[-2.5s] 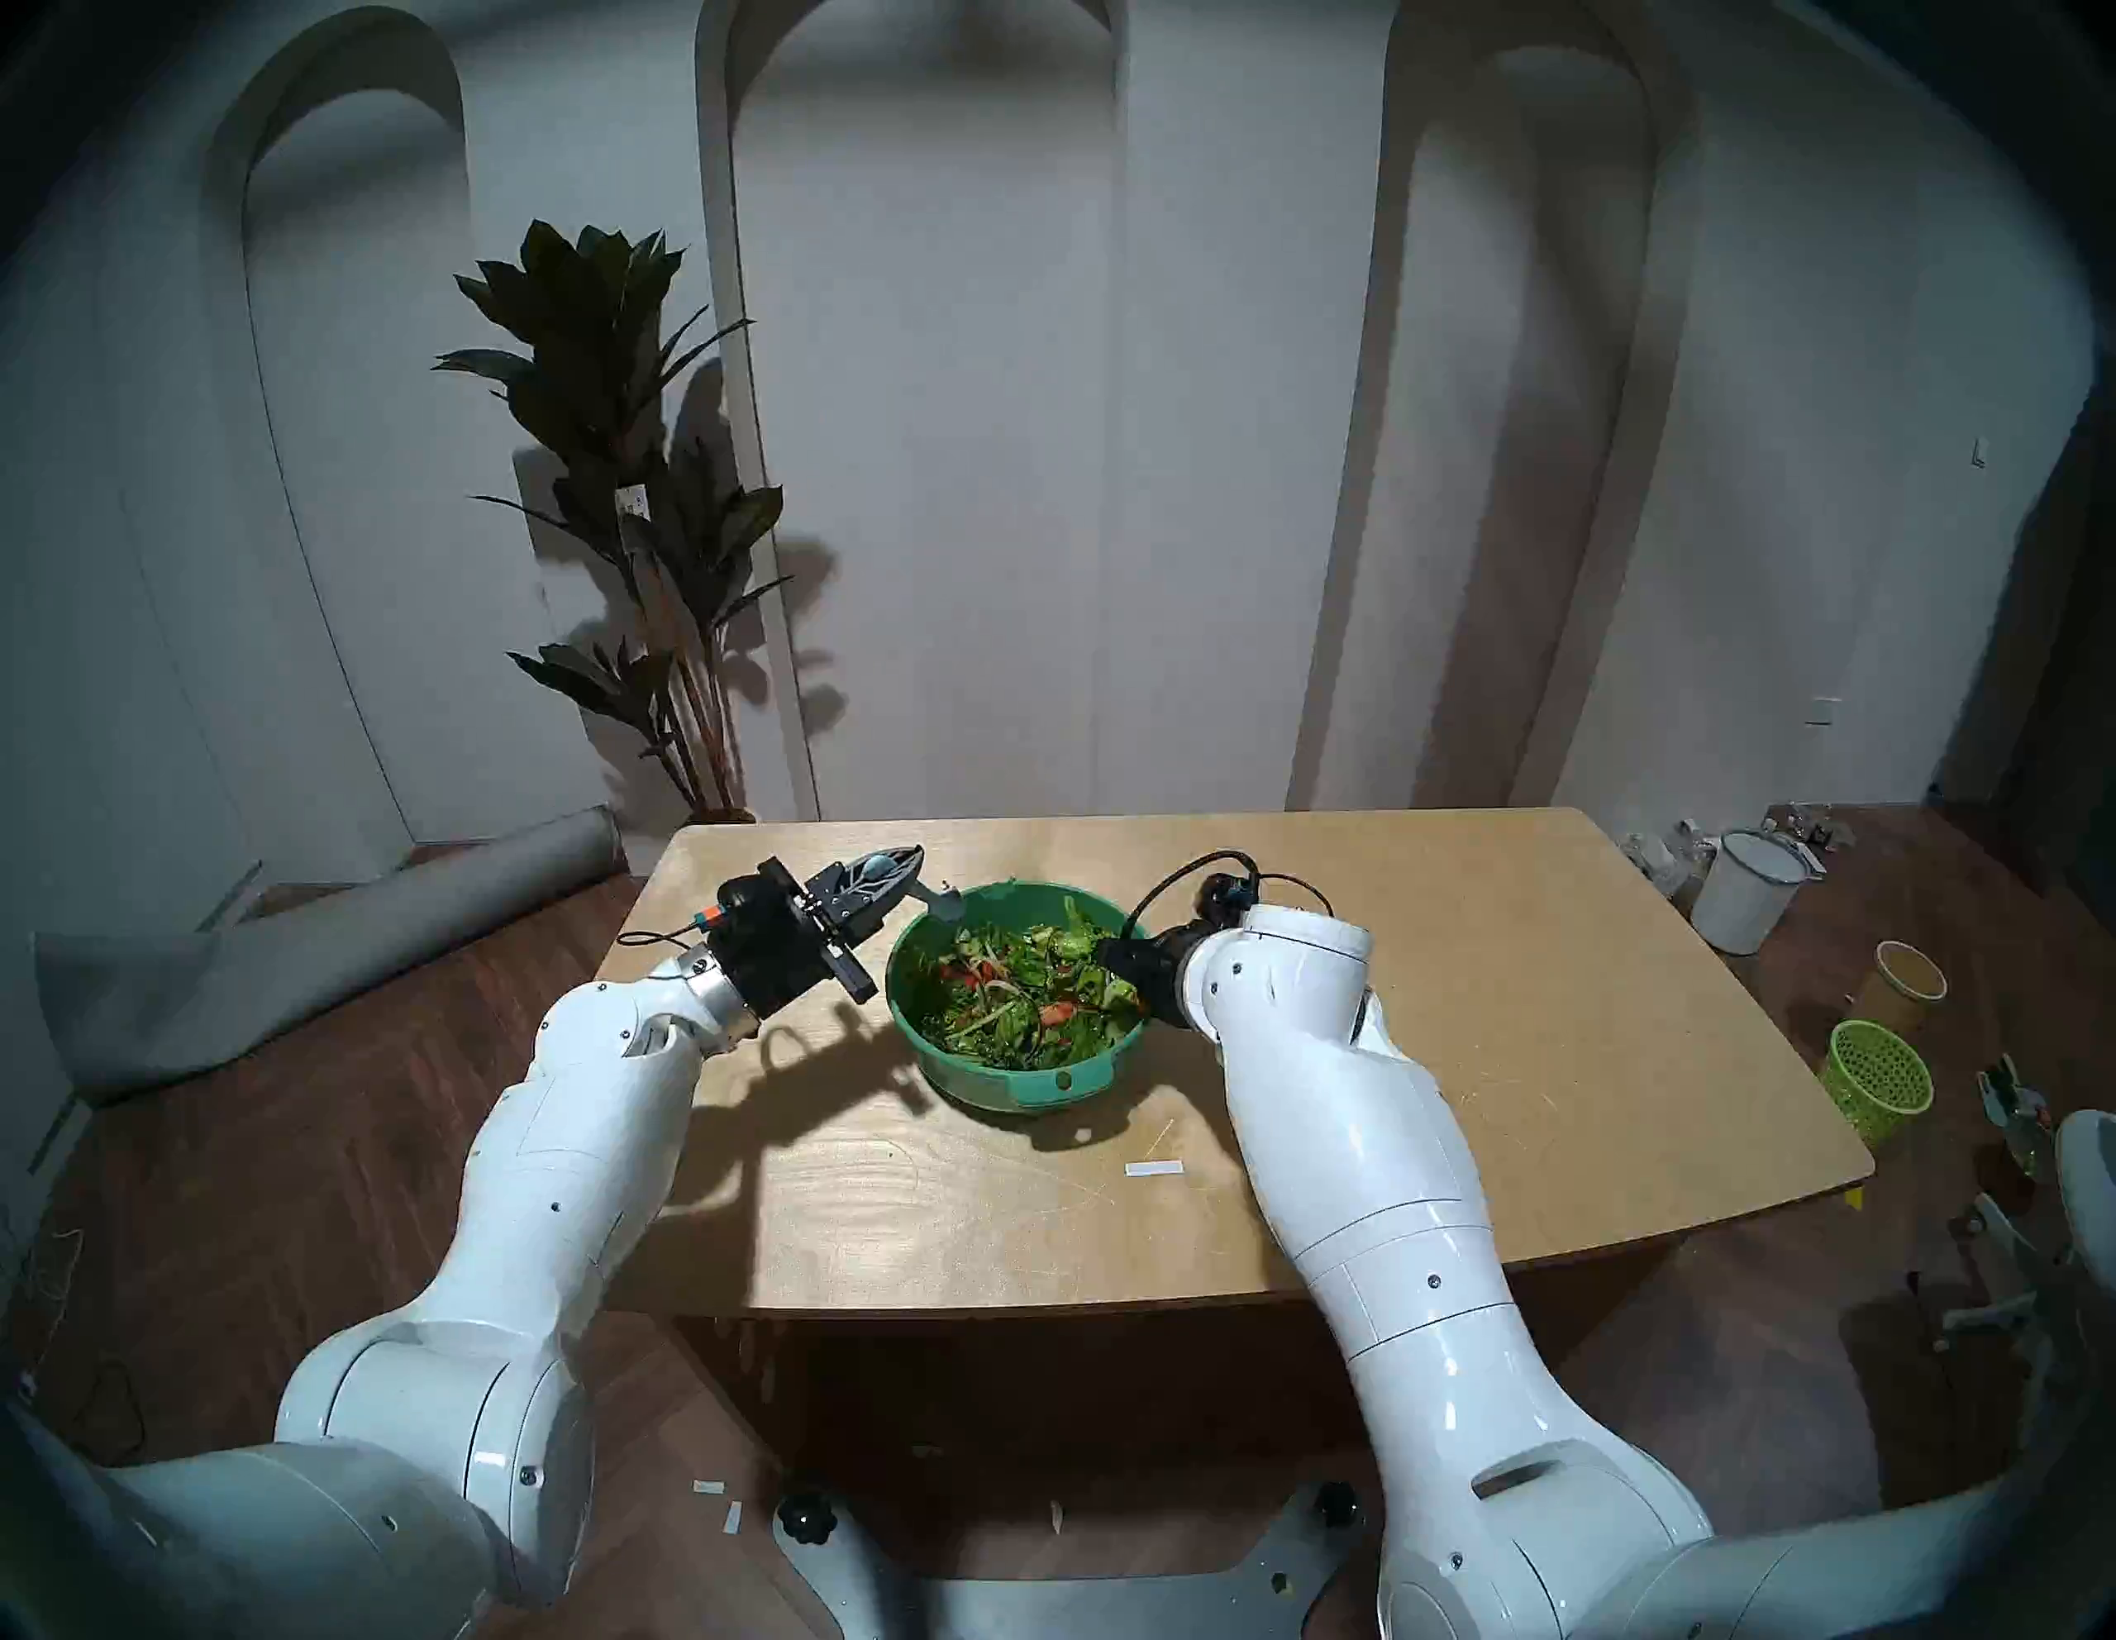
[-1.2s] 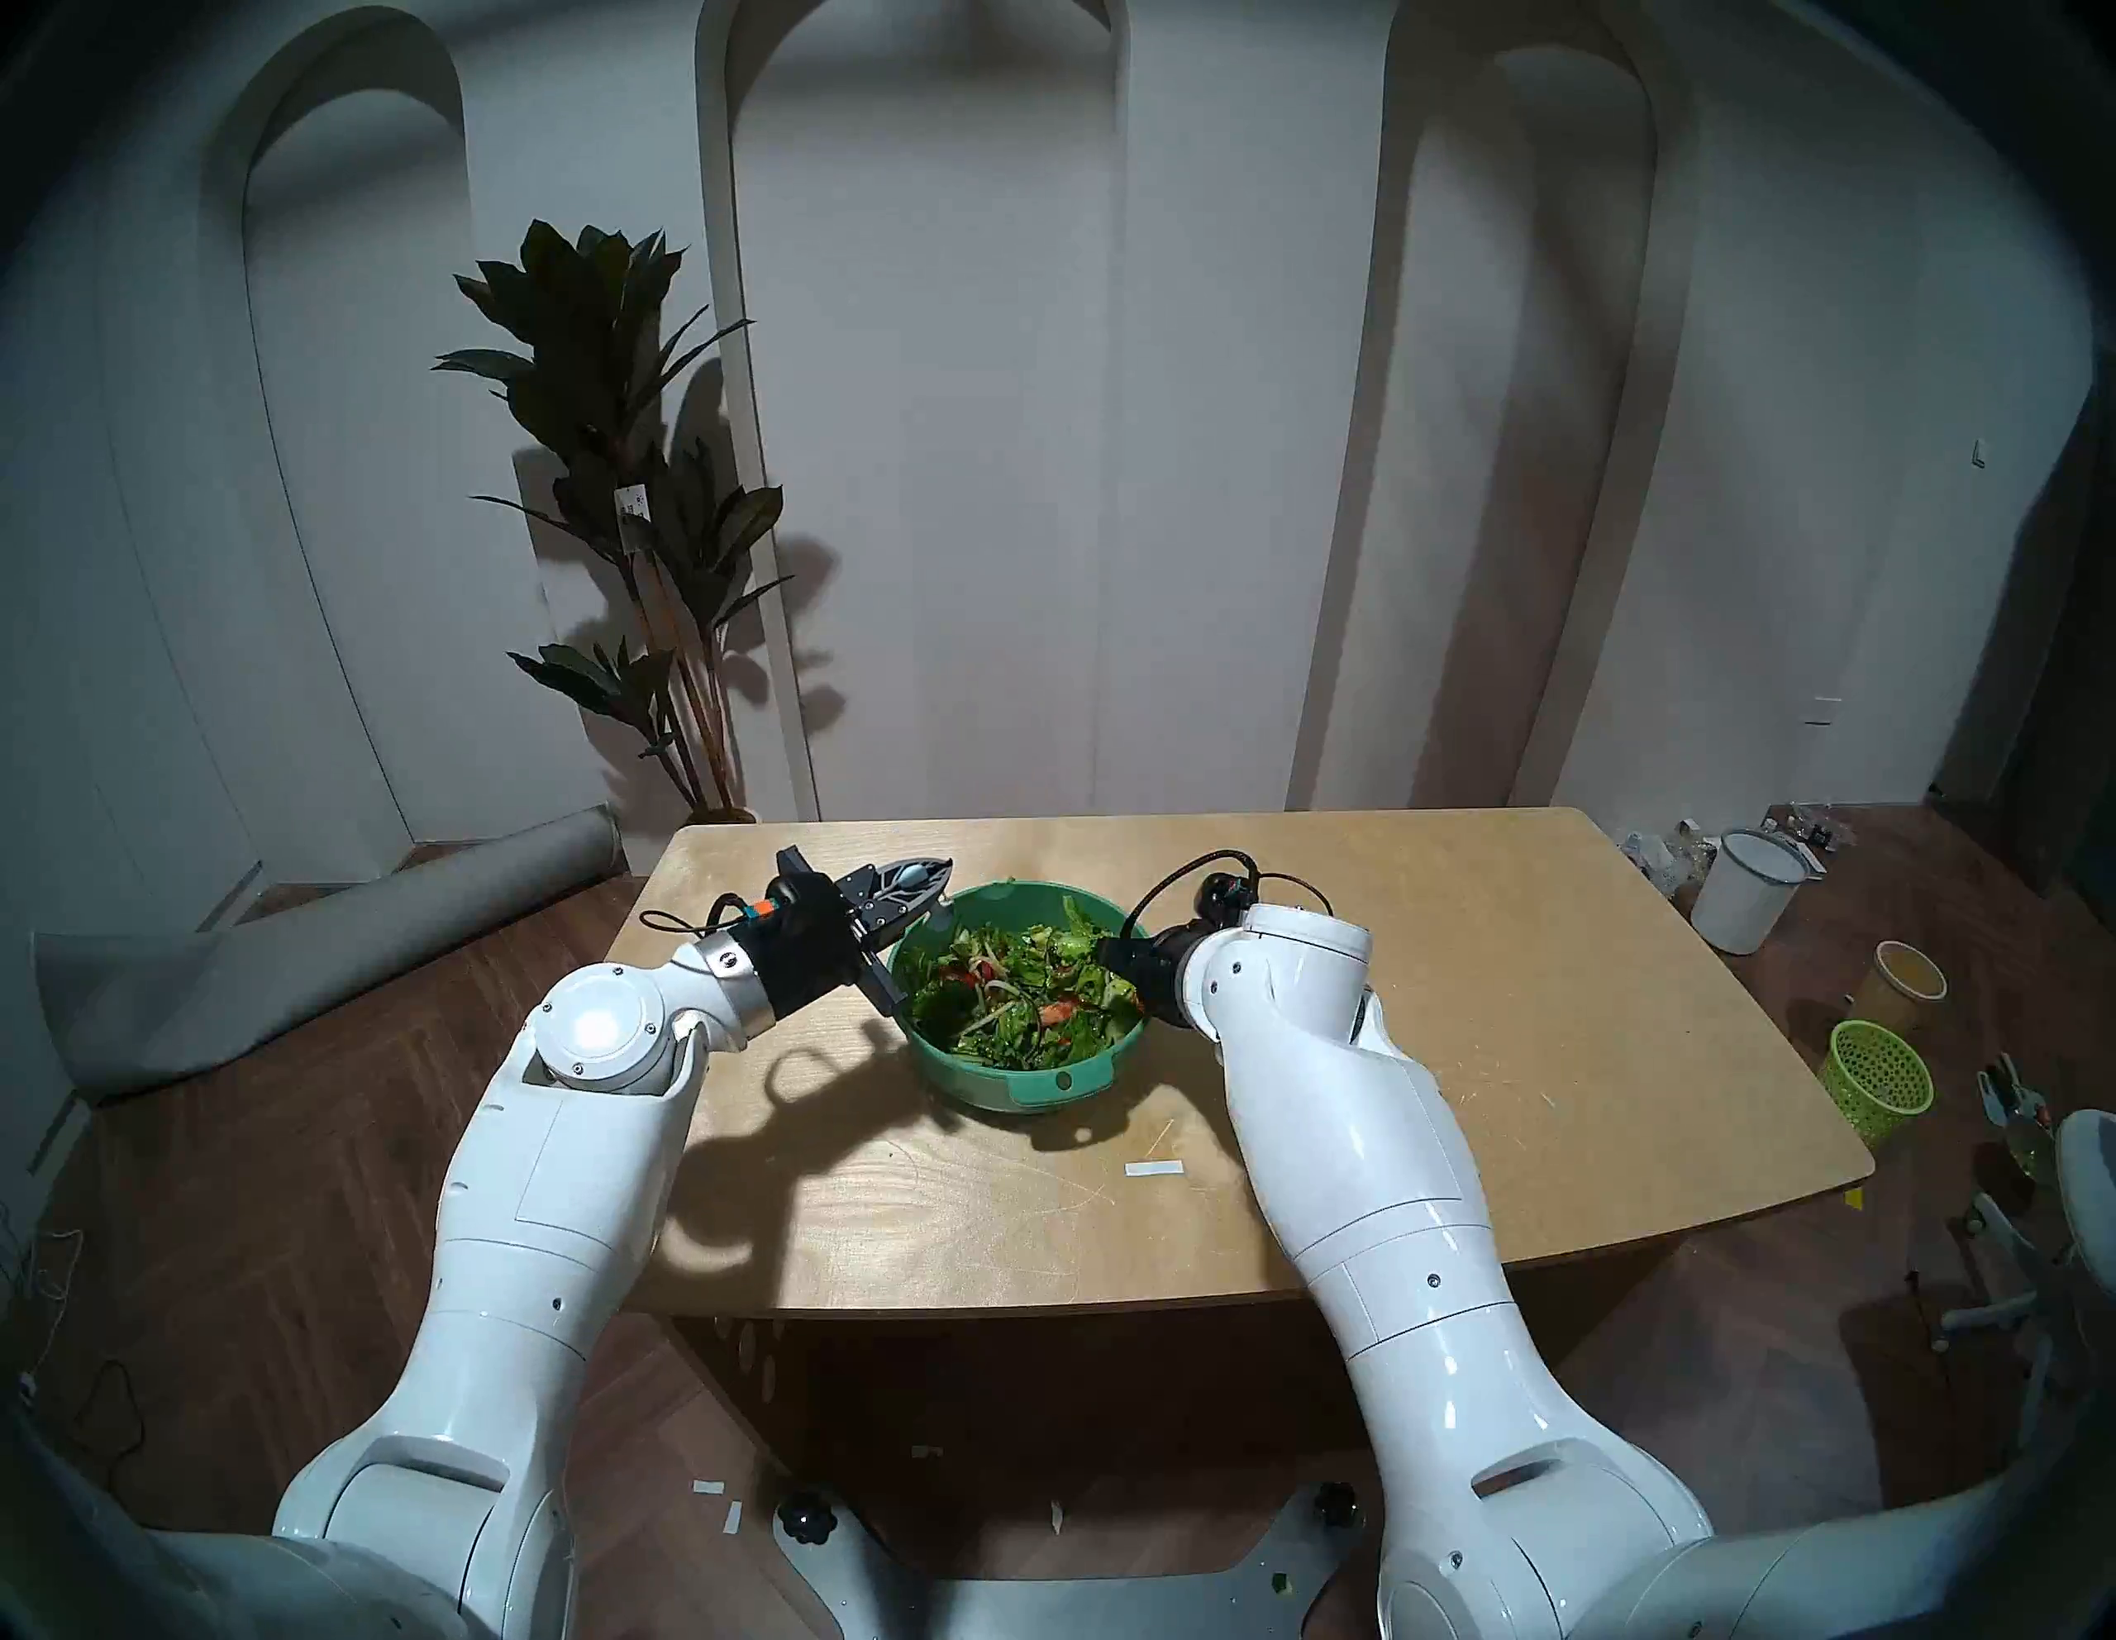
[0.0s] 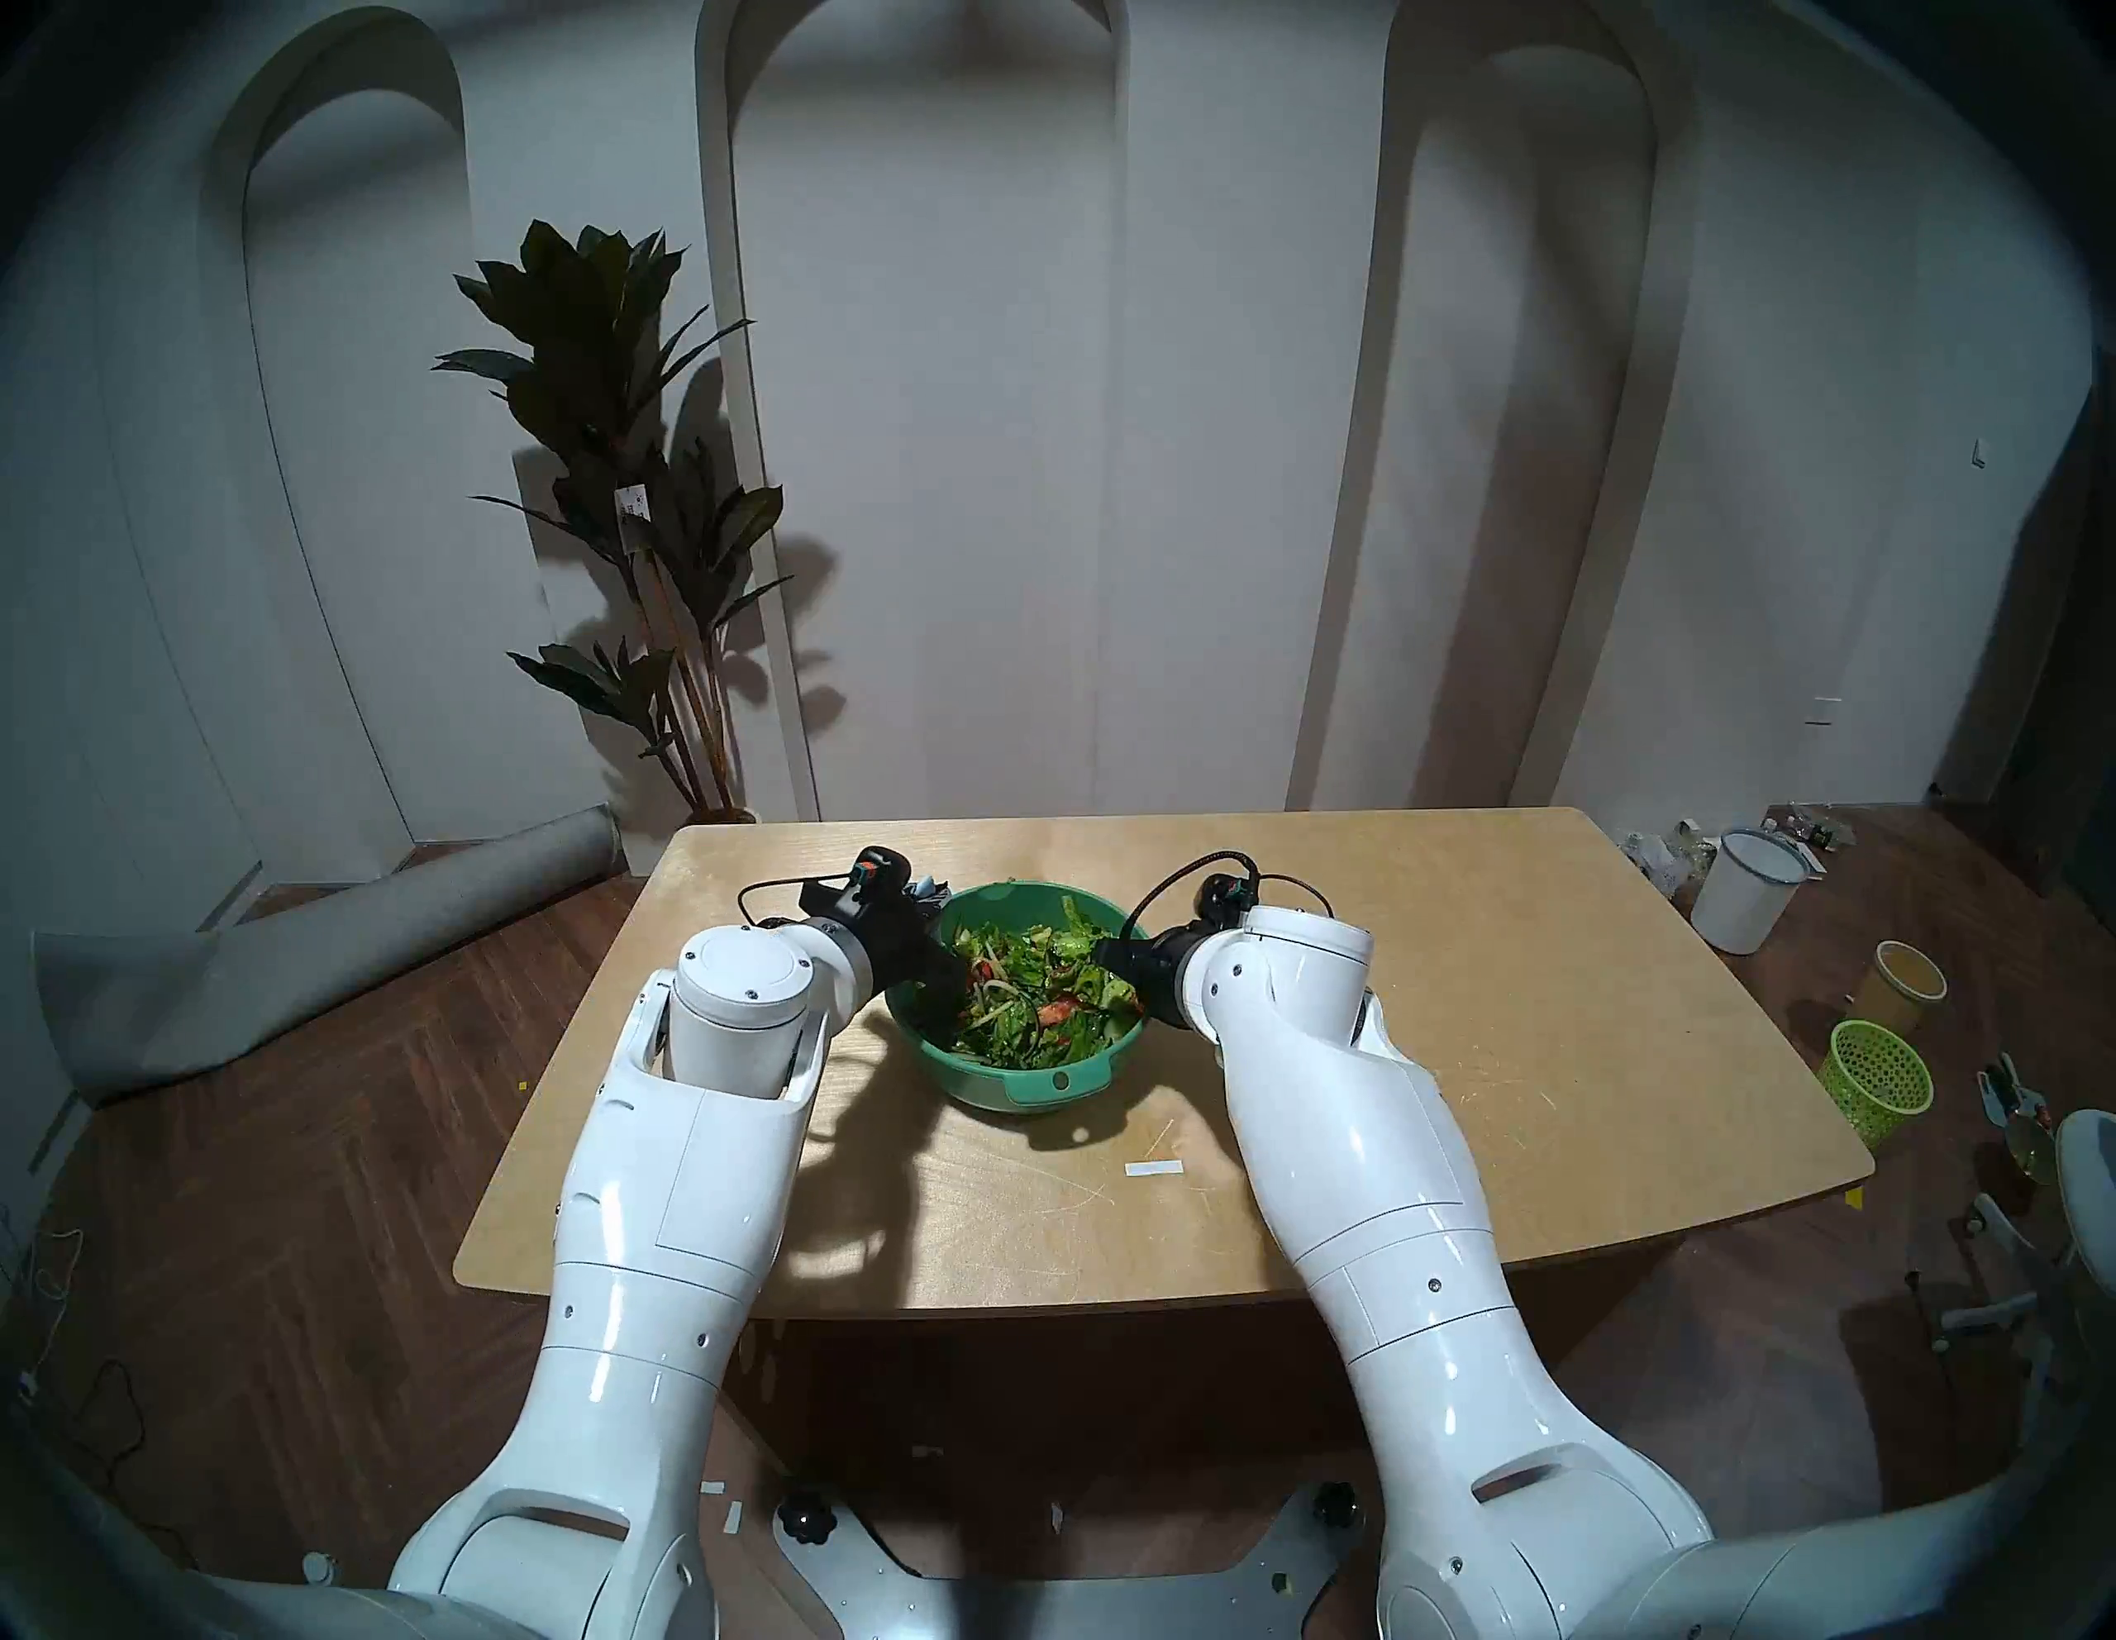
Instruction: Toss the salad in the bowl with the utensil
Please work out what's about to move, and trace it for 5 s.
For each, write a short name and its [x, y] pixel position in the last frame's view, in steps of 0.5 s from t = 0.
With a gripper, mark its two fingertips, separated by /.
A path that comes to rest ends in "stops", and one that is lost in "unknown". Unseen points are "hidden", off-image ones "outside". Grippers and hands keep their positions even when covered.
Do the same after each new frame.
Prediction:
blue-handled salad utensil: [939, 942] [965, 952] [989, 941] [1012, 916] [1022, 924] [1017, 930] [988, 932] [959, 934] [948, 941] [963, 955] [979, 970]
left gripper: [932, 883]/[946, 889] [954, 895]/[969, 901] [976, 876]/[995, 885] [999, 837]/[1022, 850] [1001, 843]/[1024, 856] [992, 849]/[1015, 861] [968, 854]/[989, 866] [944, 860]/[964, 870] [933, 867]/[954, 878] [944, 878]/[966, 890] [958, 894]/[981, 908]

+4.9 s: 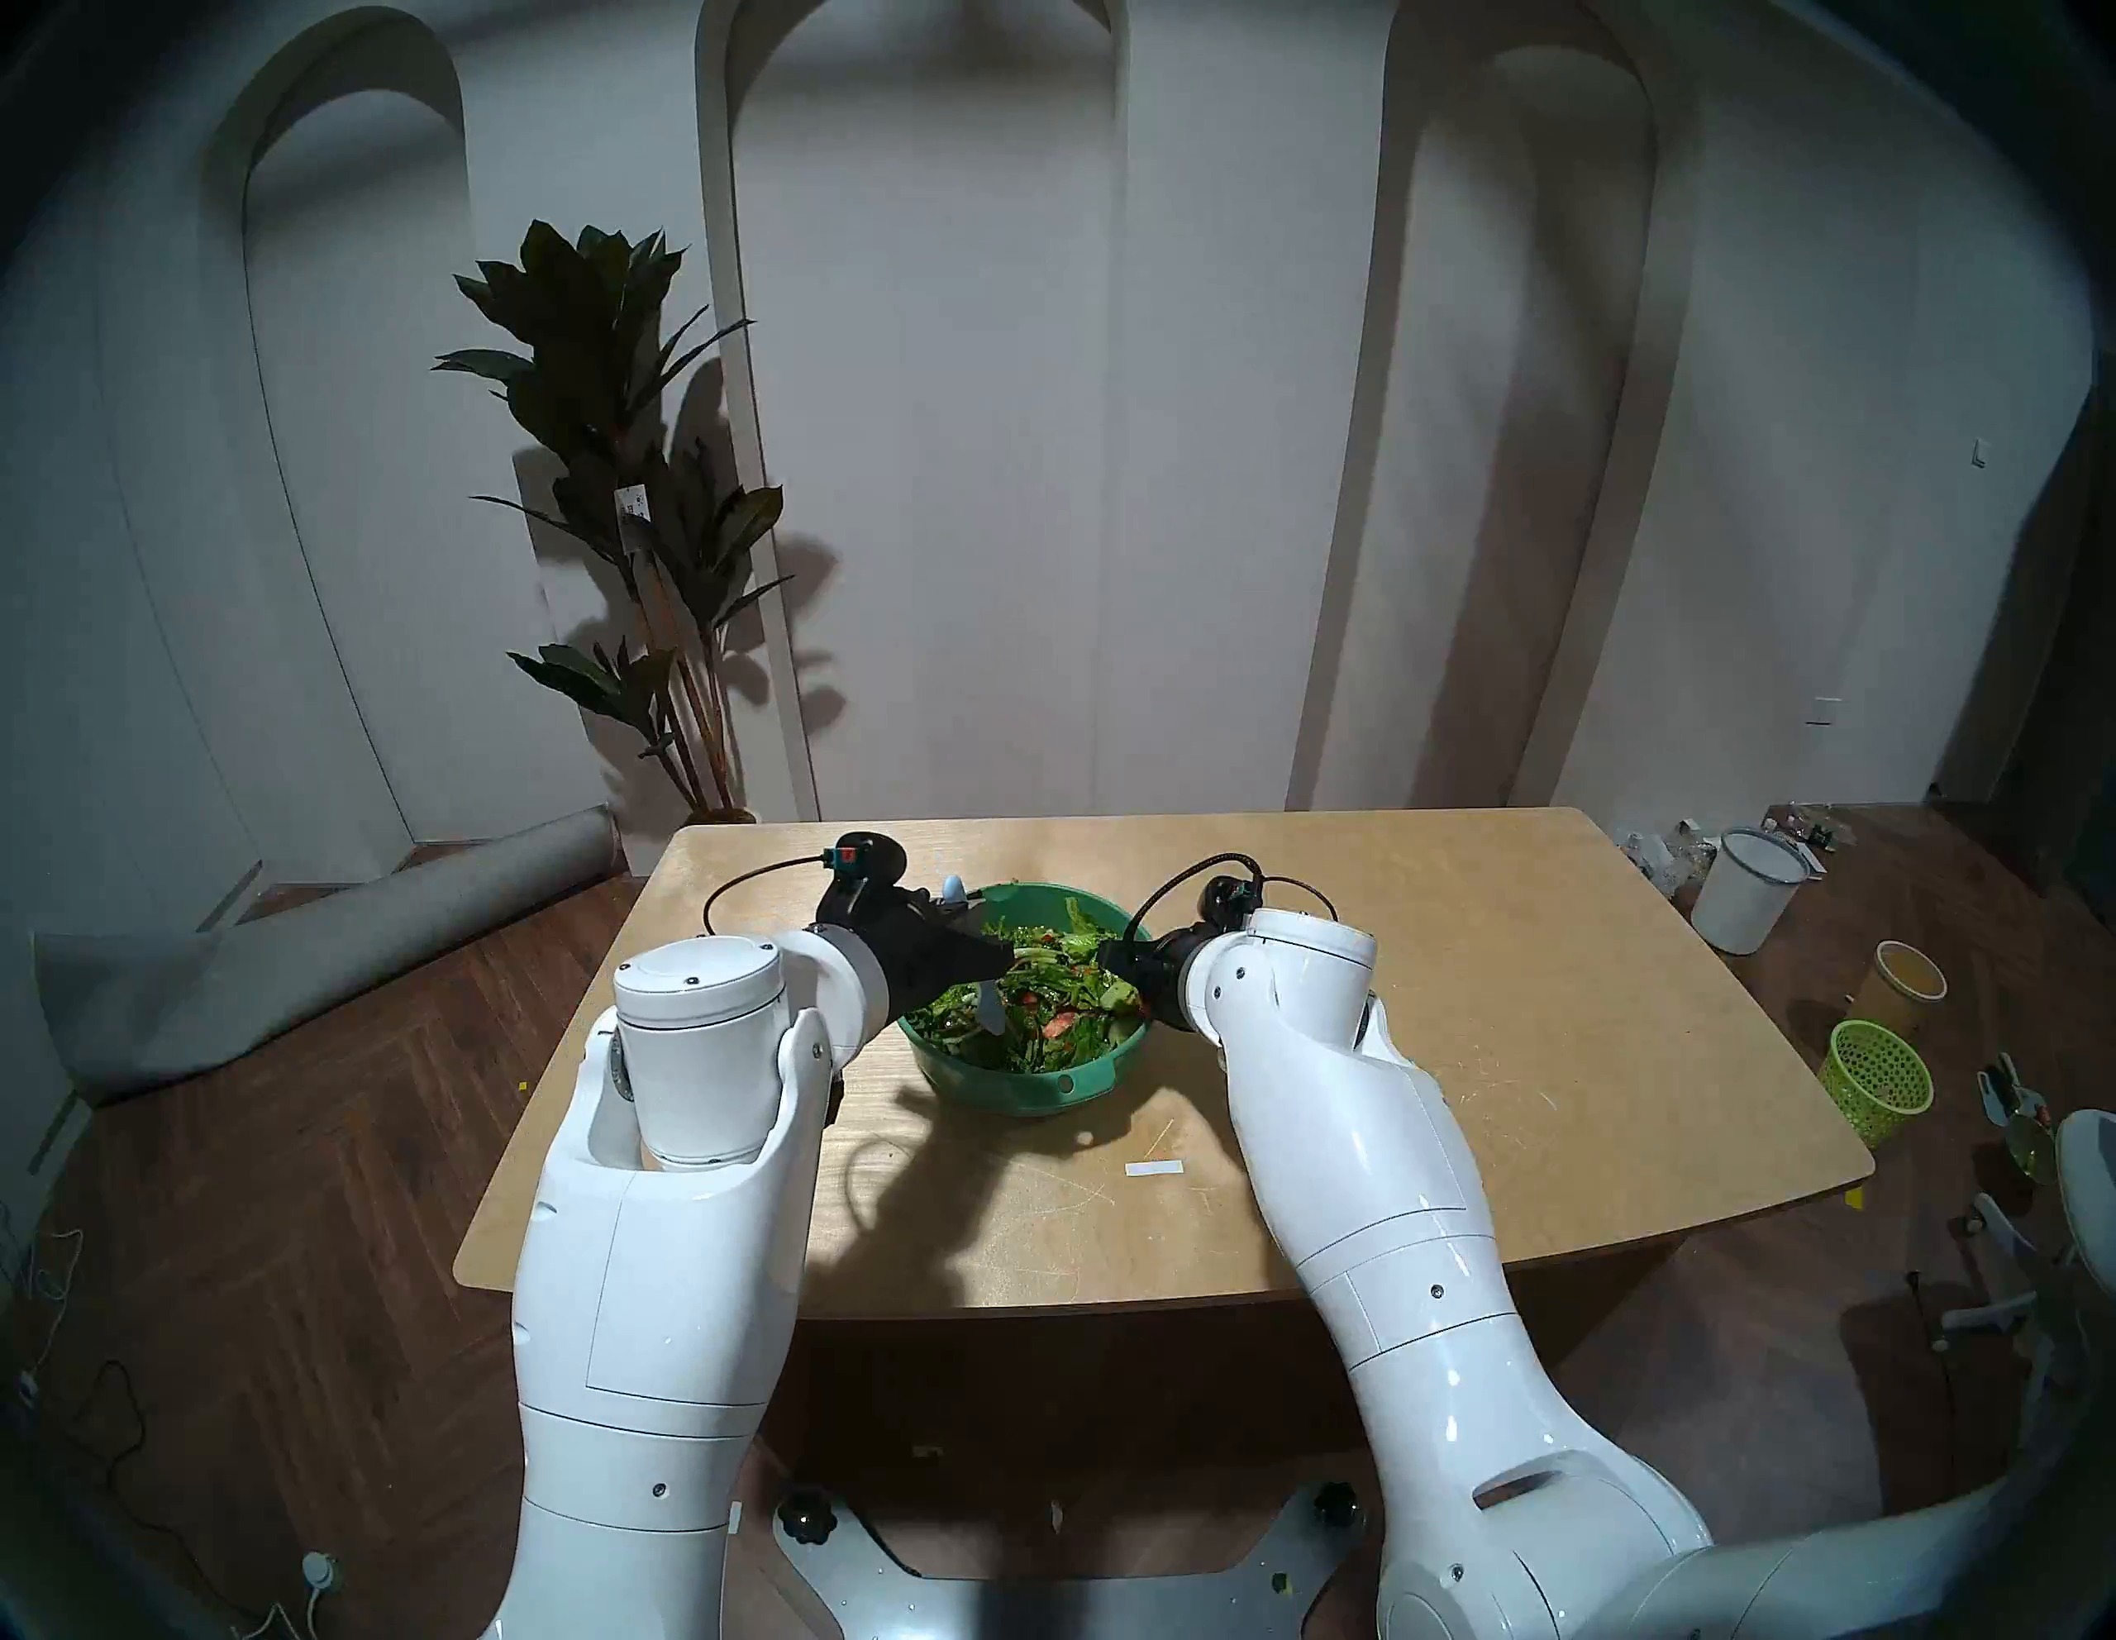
blue-handled salad utensil: [975, 965] [995, 987] [996, 990] [971, 975] [956, 956] [956, 939] [1032, 909] [1078, 906] [1076, 922] [1048, 935] [999, 932]
left gripper: [952, 886]/[975, 899] [980, 928]/[1003, 941] [985, 936]/[1008, 947] [957, 926]/[979, 936] [940, 904]/[960, 914] [942, 880]/[962, 889] [1032, 840]/[1051, 850] [1084, 833]/[1104, 843] [1076, 854]/[1096, 864] [1047, 869]/[1066, 878] [995, 866]/[1012, 873]

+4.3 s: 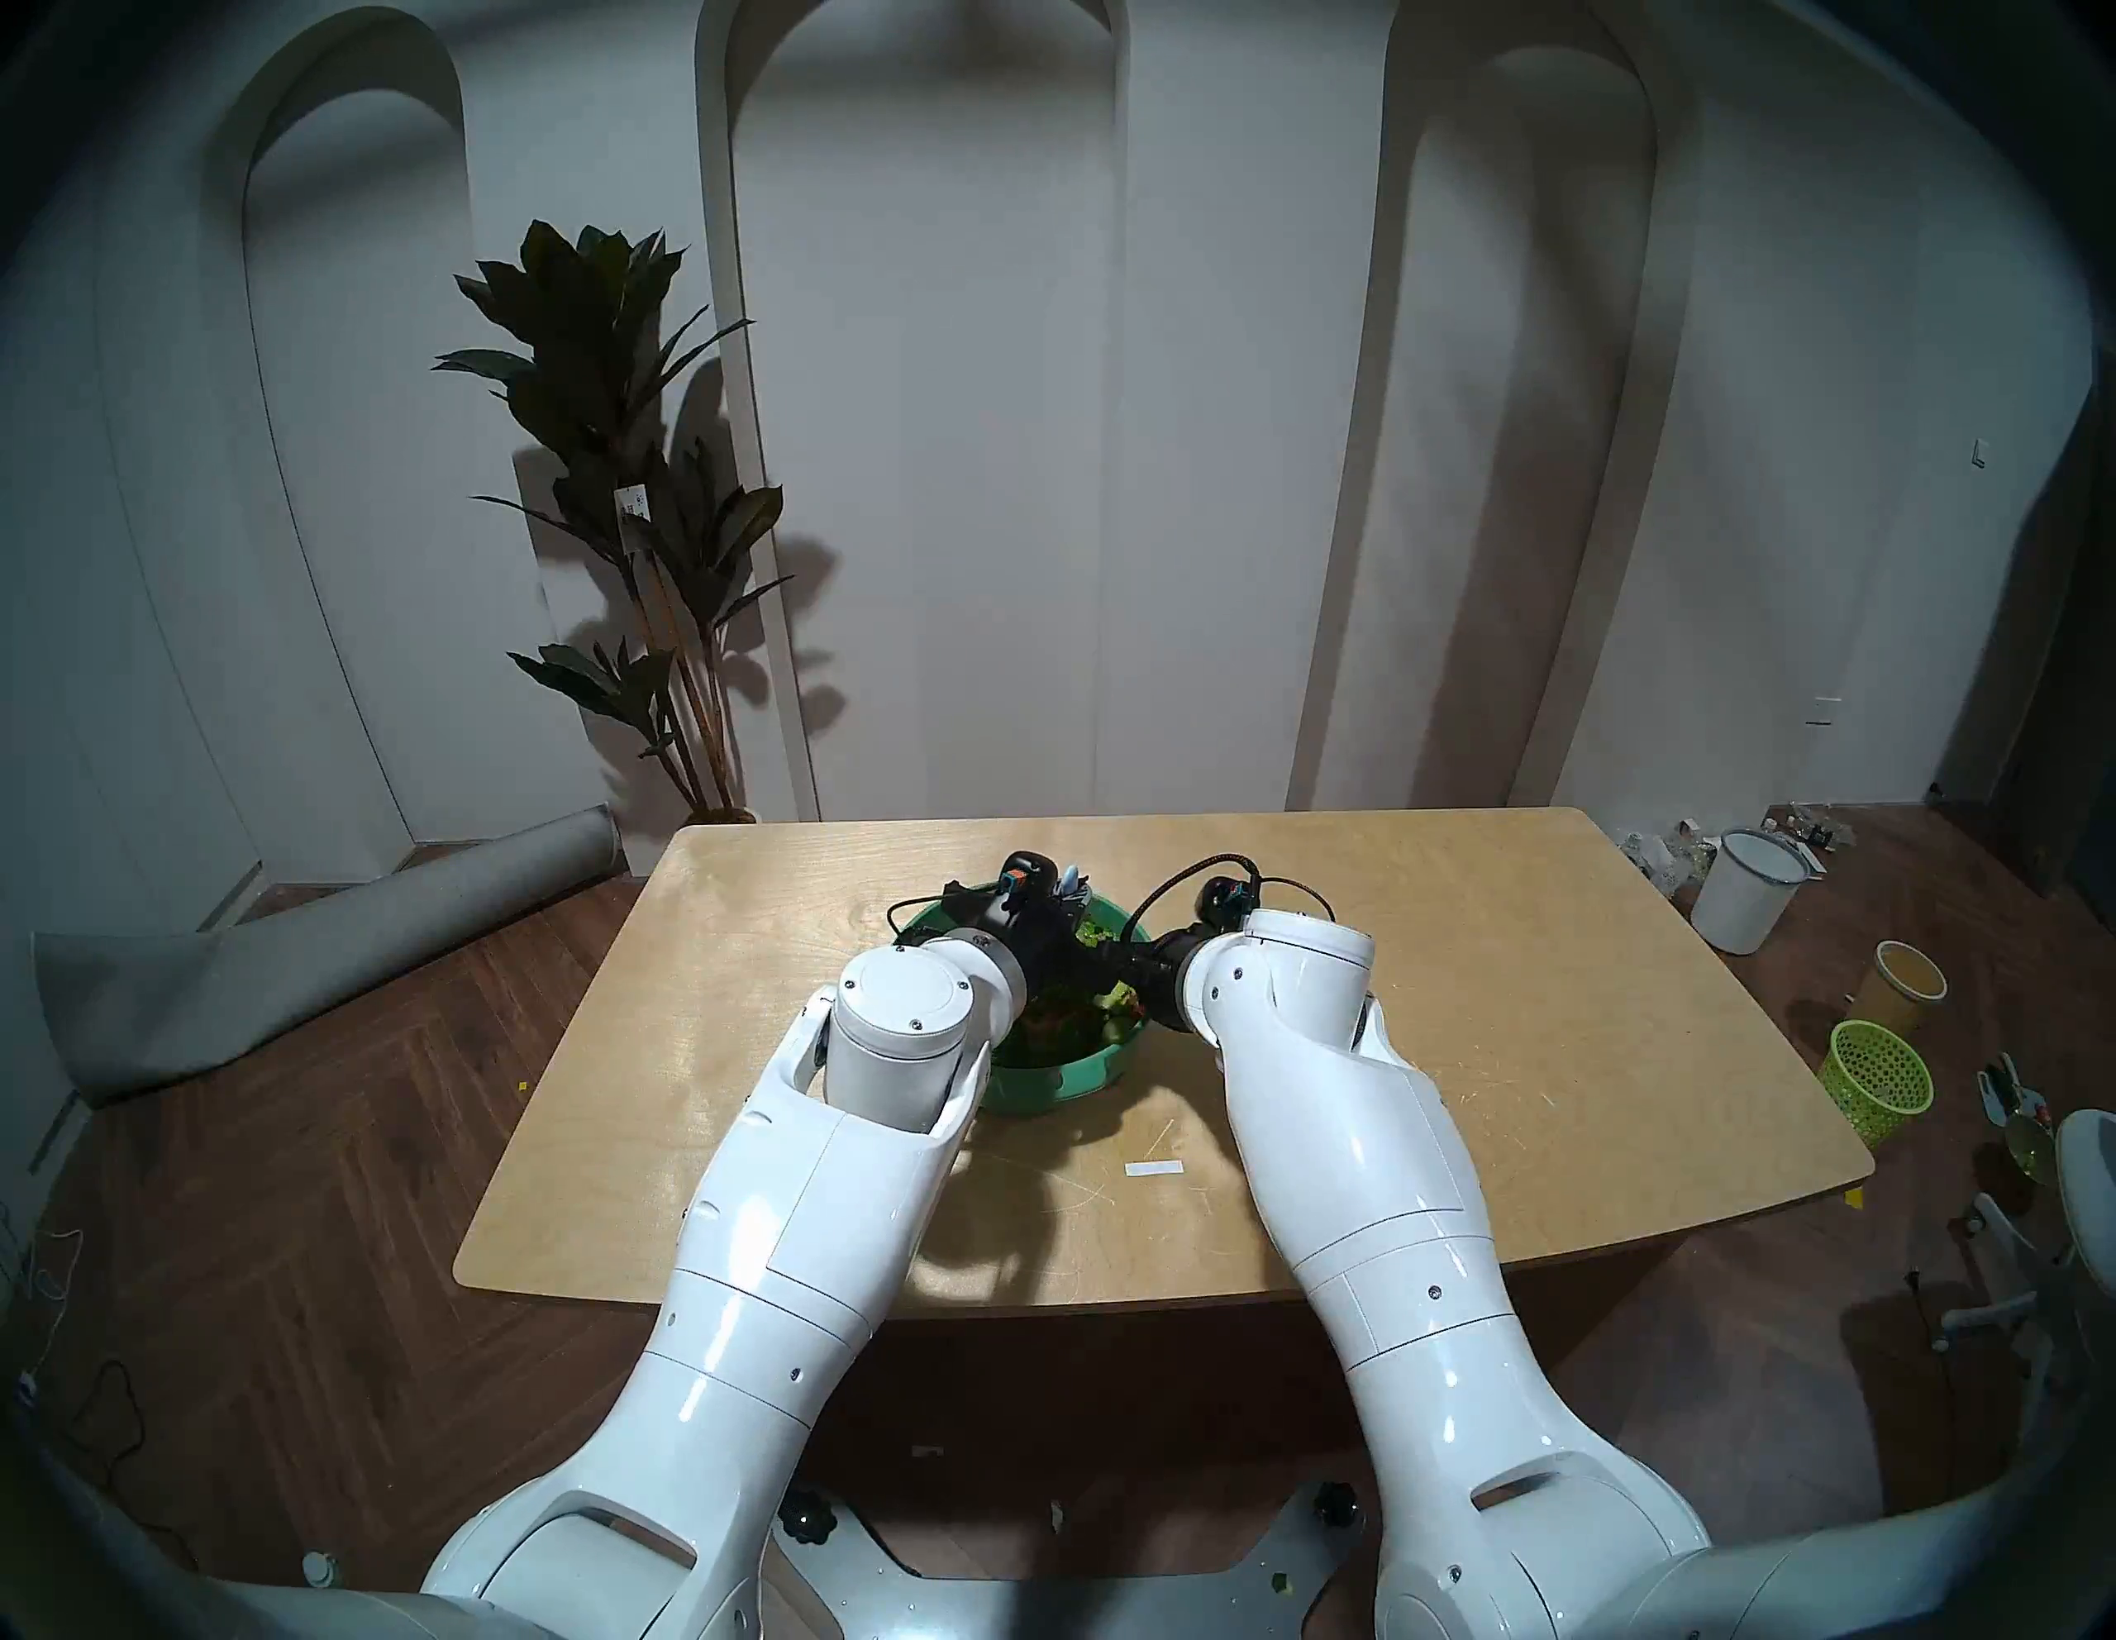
blue-handled salad utensil: [1068, 936] [1018, 933] [999, 932] [1006, 924] [999, 917] [979, 913] [959, 909] [950, 897] [947, 903] [932, 921] [922, 926]
left gripper: [1068, 870]/[1088, 880] [1016, 867]/[1033, 875] [995, 864]/[1014, 873] [1005, 853]/[1025, 863] [996, 842]/[1016, 850] [971, 834]/[991, 840] [946, 827]/[965, 830] [936, 813]/[956, 817] [928, 820]/[948, 827] [908, 839]/[929, 845] [895, 843]/[918, 851]
right gripper: [1098, 952]/[1121, 952] [1095, 952]/[1118, 952] [1094, 952]/[1117, 952] [1094, 952]/[1117, 952] [1094, 952]/[1117, 952] [1094, 952]/[1117, 952] [1094, 952]/[1117, 952] [1104, 948]/[1149, 923] [1173, 887]/[1233, 865] [1309, 818]/[1383, 812] [1406, 808]/[1496, 813]

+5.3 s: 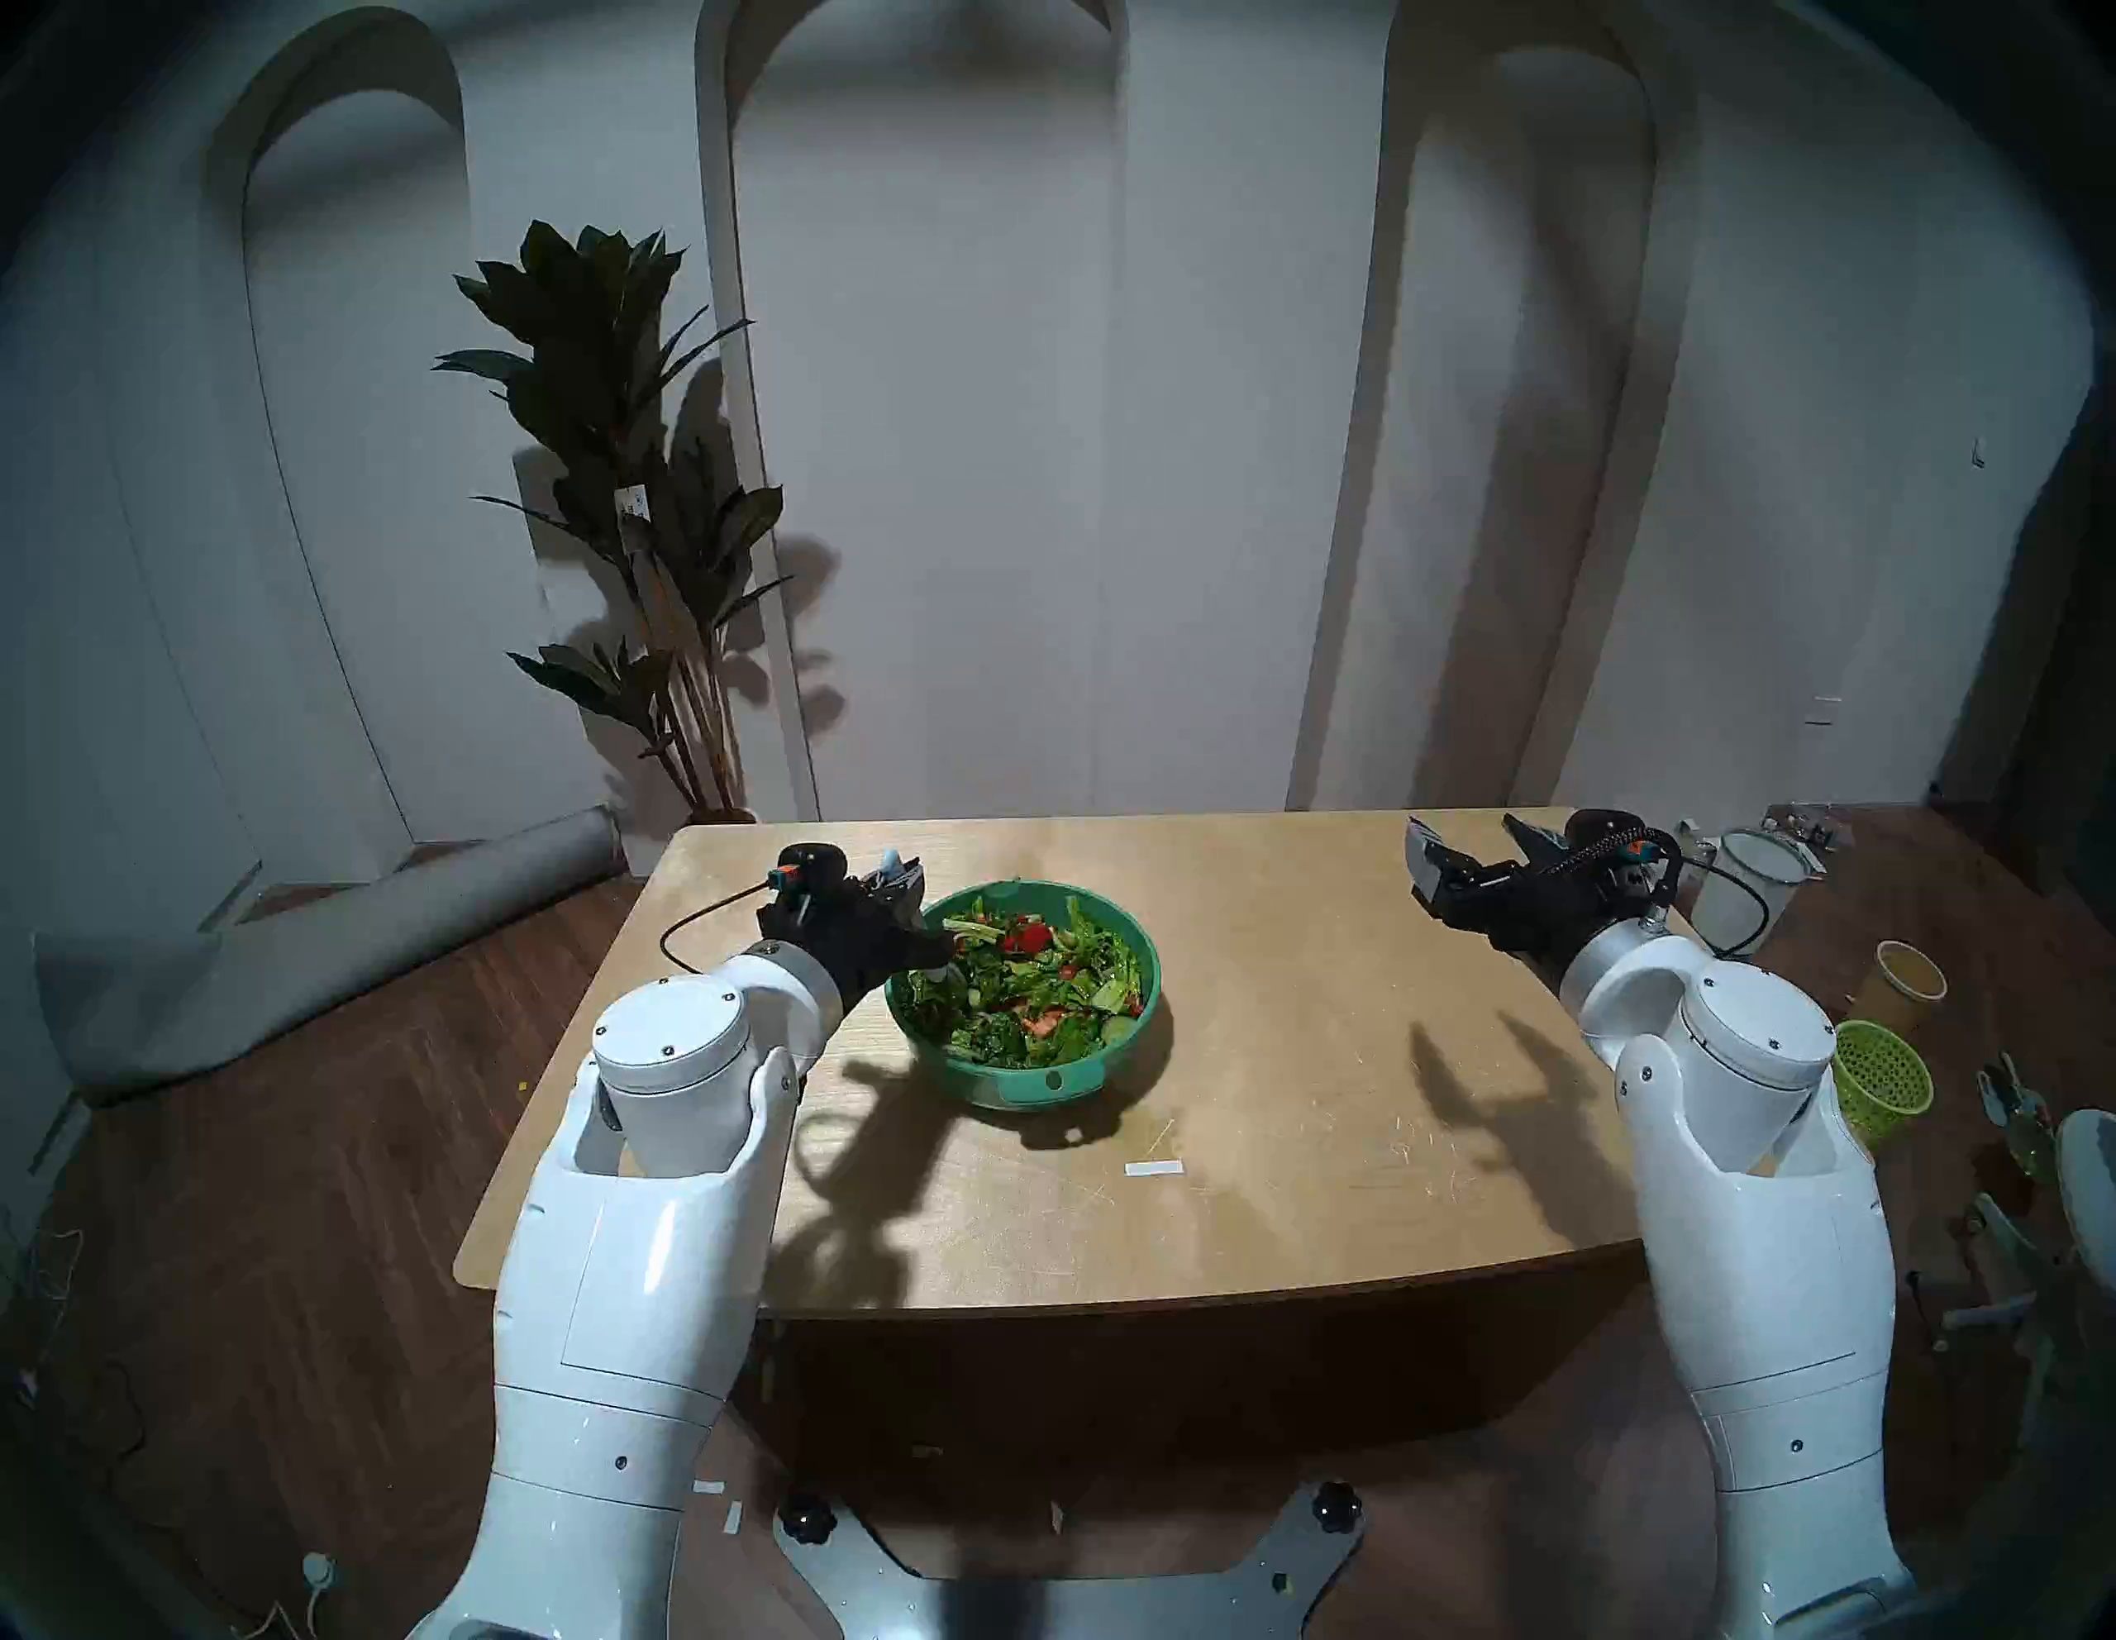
left gripper: [893, 853]/[916, 863] [873, 866]/[896, 873] [873, 870]/[897, 877] [873, 875]/[899, 881] [868, 878]/[895, 885] [859, 880]/[887, 889] [850, 883]/[879, 893] [850, 880]/[880, 889] [846, 879]/[889, 891] [832, 876]/[916, 899] [829, 874]/[919, 896]
right gripper: [1412, 820]/[1508, 817] [1418, 820]/[1514, 817] [1413, 801]/[1506, 804] [1407, 781]/[1498, 792] [1400, 774]/[1490, 788] [1391, 774]/[1482, 789] stops

